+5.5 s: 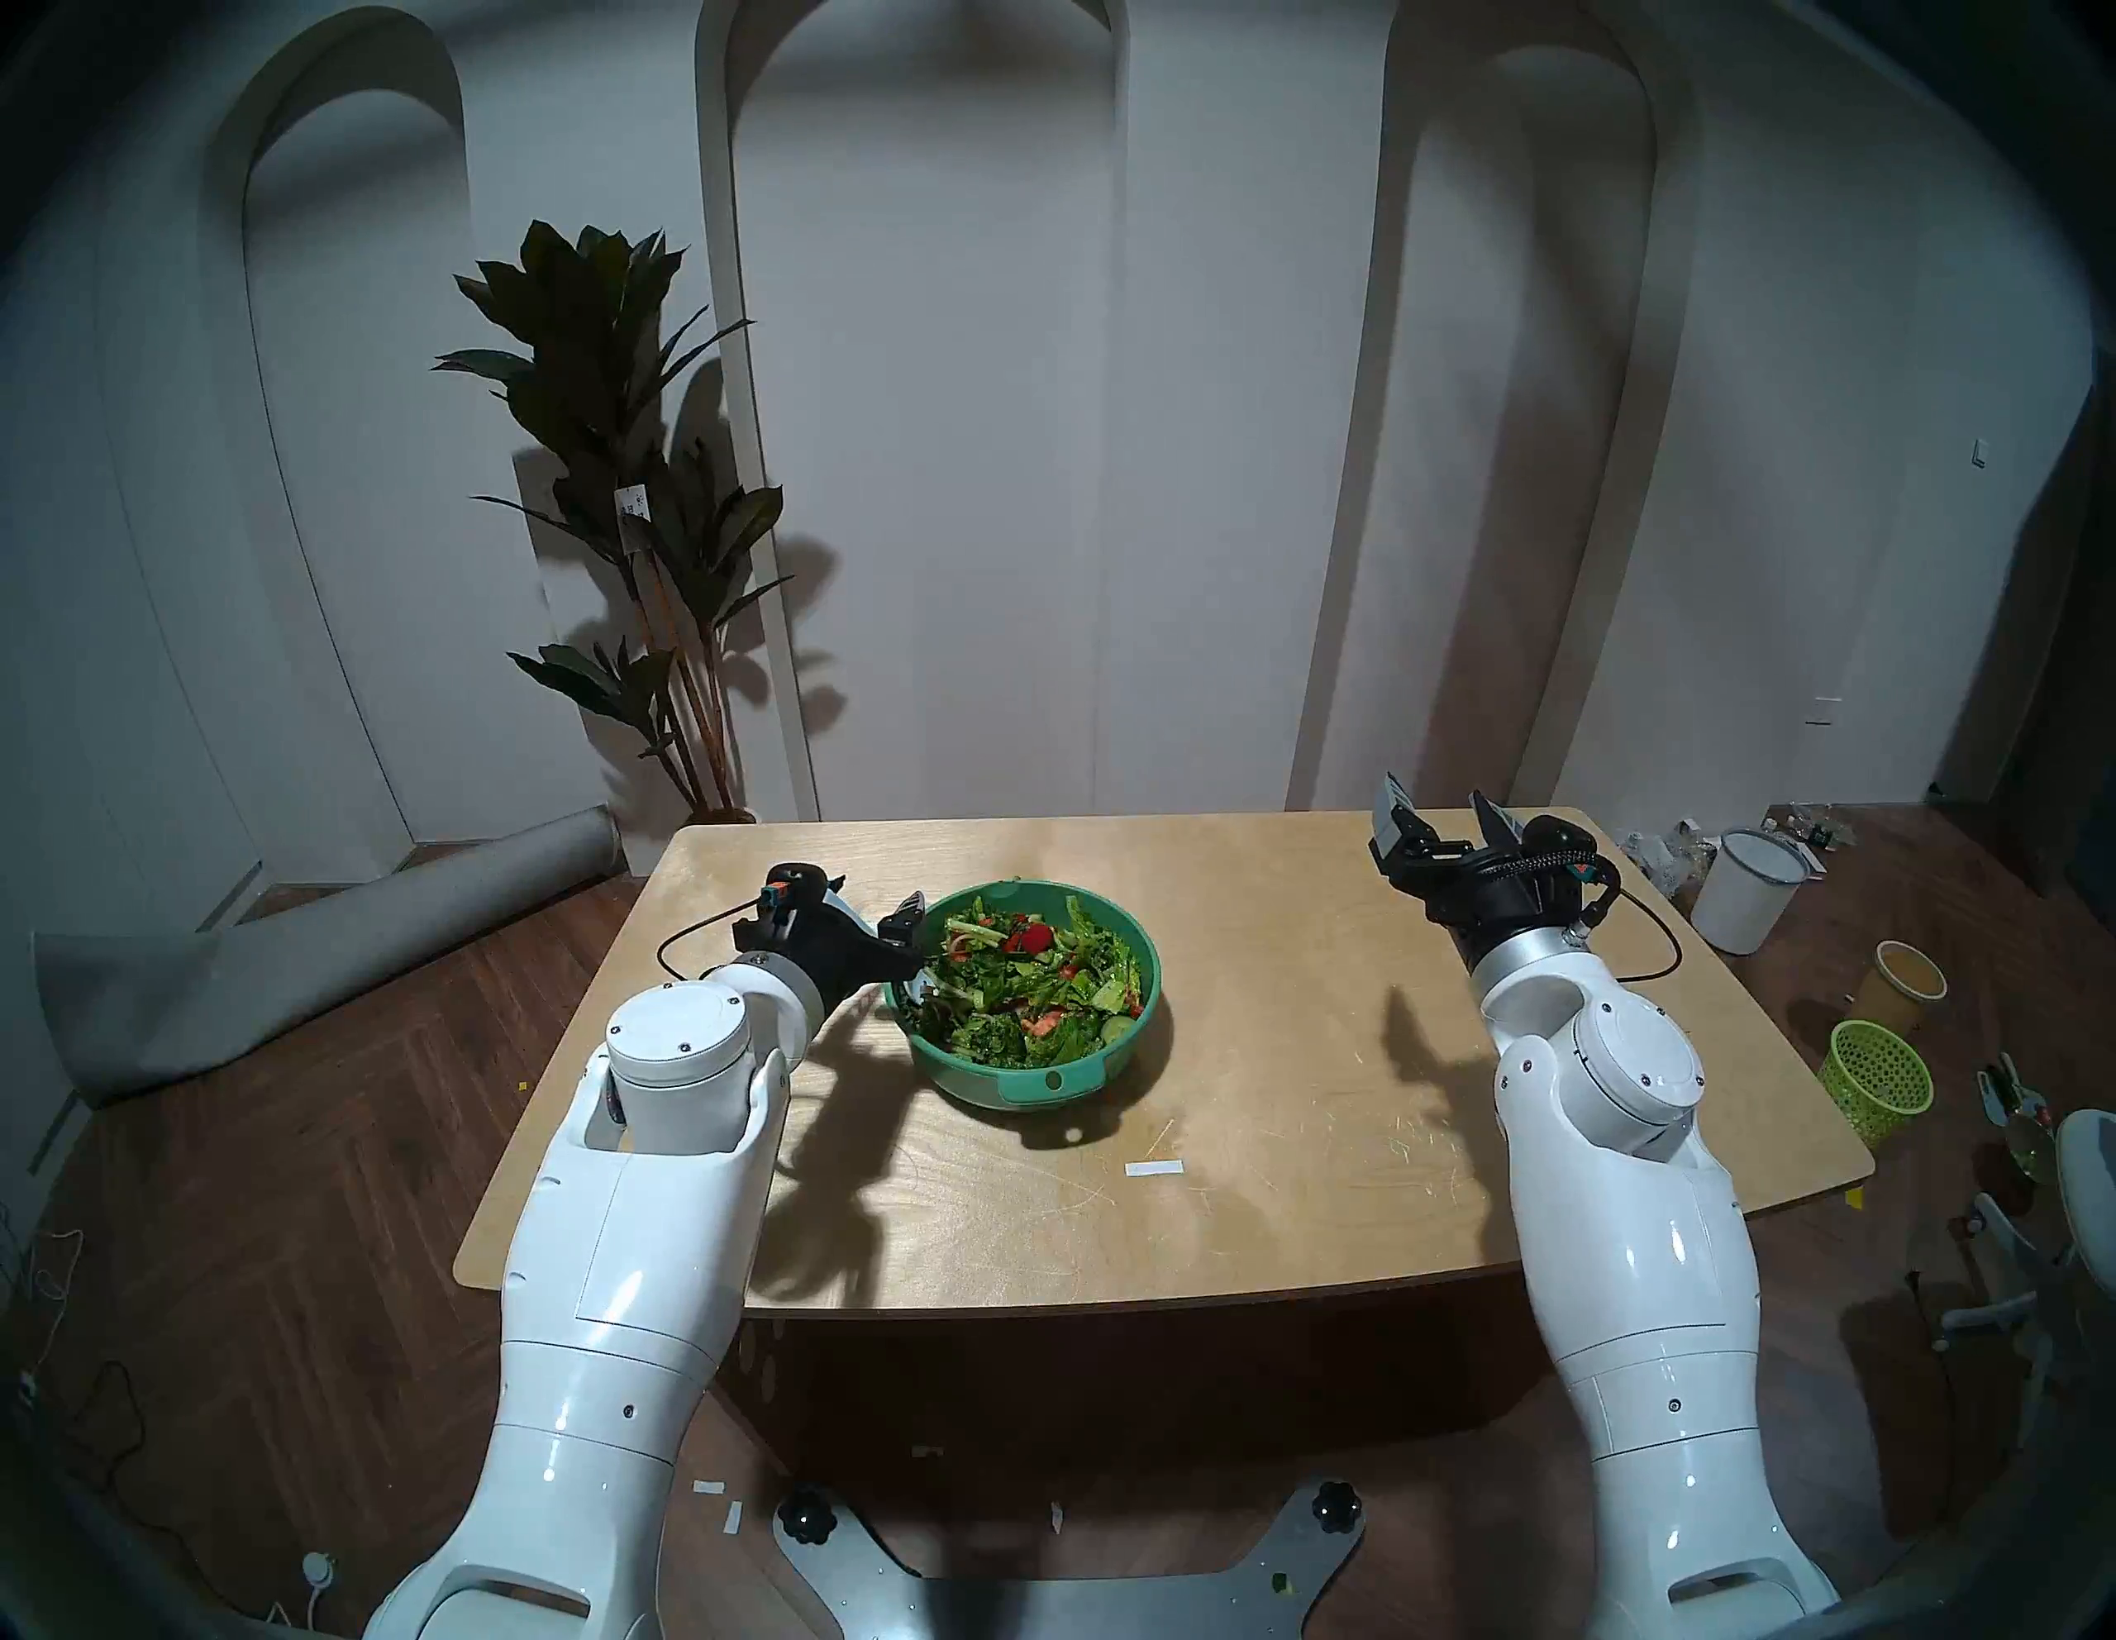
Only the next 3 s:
left gripper: [827, 873]/[922, 893] [803, 855]/[902, 873] [773, 829]/[877, 846] [718, 775]/[829, 797] stops
right gripper: [1385, 774]/[1475, 790] [1382, 776]/[1471, 792] [1370, 774]/[1461, 786] [1325, 757]/[1425, 751] [1342, 759]/[1447, 755] [1346, 772]/[1453, 769] [1342, 787]/[1451, 784]

